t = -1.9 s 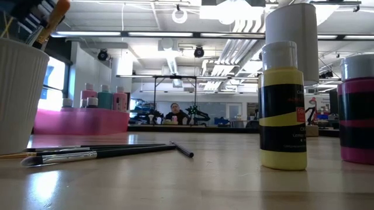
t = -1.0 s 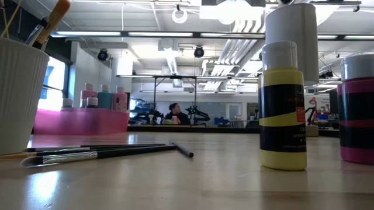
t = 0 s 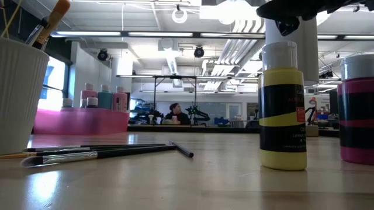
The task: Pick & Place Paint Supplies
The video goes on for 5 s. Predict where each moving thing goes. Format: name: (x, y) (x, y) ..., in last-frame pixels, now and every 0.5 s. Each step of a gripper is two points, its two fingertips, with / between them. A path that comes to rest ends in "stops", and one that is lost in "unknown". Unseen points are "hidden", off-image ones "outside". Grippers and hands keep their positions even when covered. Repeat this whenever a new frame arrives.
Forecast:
robot's left gripper: outside outside outside (131, 3)/outside (133, 4)/outside (131, 1)/outside outside outside outside outside outside
robot's right gripper: (257, 12)/(257, 12) (276, 4)/(276, 4) (277, 8)/(277, 8) (278, 9)/(277, 9) (278, 9)/(277, 9) (275, 15)/(274, 15) (274, 11)/(274, 11) stops

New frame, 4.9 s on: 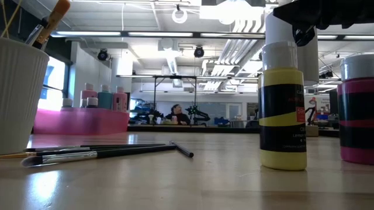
small black paintbrush: (182, 149) (182, 149) (182, 149) (182, 149) (182, 149) (182, 149) (182, 149) (182, 149) (176, 148) (175, 134) (177, 111)
thick black paintbrush with silver ferrule: (99, 155) (99, 155) (99, 155) (99, 155) (99, 155) (99, 155) (99, 155) (99, 155) (94, 154) stops
robot's left gripper: outside (171, 51)/(181, 43) (160, 109)/(173, 105) (167, 127)/(180, 124) (166, 140)/(179, 138) (162, 150)/(176, 149) (156, 152)/(170, 151) (158, 152)/(165, 152) (162, 152)/(162, 152) (198, 116)/(198, 116) (202, 87)/(202, 87)
robot's right gripper: (274, 11)/(274, 12) (274, 14)/(274, 14) (274, 17)/(274, 17) (274, 20)/(274, 20) stops

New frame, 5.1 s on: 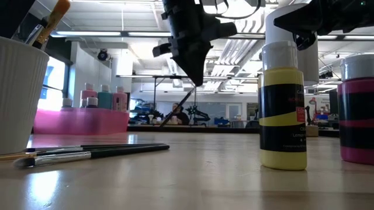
small black paintbrush: (178, 107) (170, 99) (146, 80) (129, 49) (90, 36) (52, 22) (33, 27) (25, 49) (22, 67) (20, 80) (20, 83)
robot's left gripper: (199, 85)/(199, 85) (192, 79)/(192, 79) (173, 56)/(173, 56) (151, 23)/(151, 23) outside outside (74, 2)/(74, 2) (64, 13)/(64, 13) (58, 15)/(58, 15) (59, 17)/(61, 13) (73, 10)/(76, 6)

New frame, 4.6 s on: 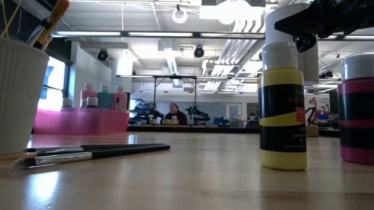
robot's left gripper: (62, 15)/(64, 12) (73, 10)/(76, 6) (76, 8)/(79, 3) (76, 5)/outside outside (118, 13)/(121, 11) (131, 1)/outside (163, 21)/(165, 17) (173, 22)/(173, 18) (174, 3)/outside outside

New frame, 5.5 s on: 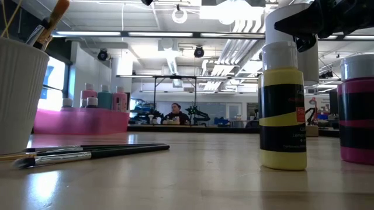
robot's left gripper: outside outside outside outside outside outside outside outside outside outside (181, 13)/(181, 2)
robot's right gripper: (275, 26)/(275, 26) (275, 26)/(275, 26) (275, 26)/(275, 26) (275, 26)/(275, 26) (275, 26)/(275, 26) (275, 26)/(275, 26) (275, 26)/(275, 26) (275, 26)/(275, 26) (275, 26)/(275, 26) outside outside

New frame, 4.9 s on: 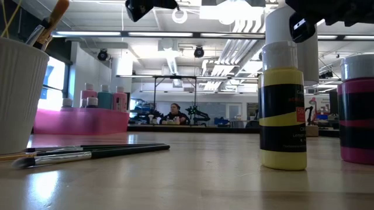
robot's left gripper: (178, 5)/outside (191, 26)/(192, 17) (173, 61)/(176, 52) (143, 119)/(149, 113) (133, 151)/(141, 148) (150, 150)/(158, 149) (170, 144)/(173, 144) (151, 117)/(152, 117) (132, 126)/(138, 127) (114, 140)/(119, 143) (118, 150)/(123, 153)
robot's right gripper: outside (283, 5)/(283, 5) (281, 10)/(280, 10) stops

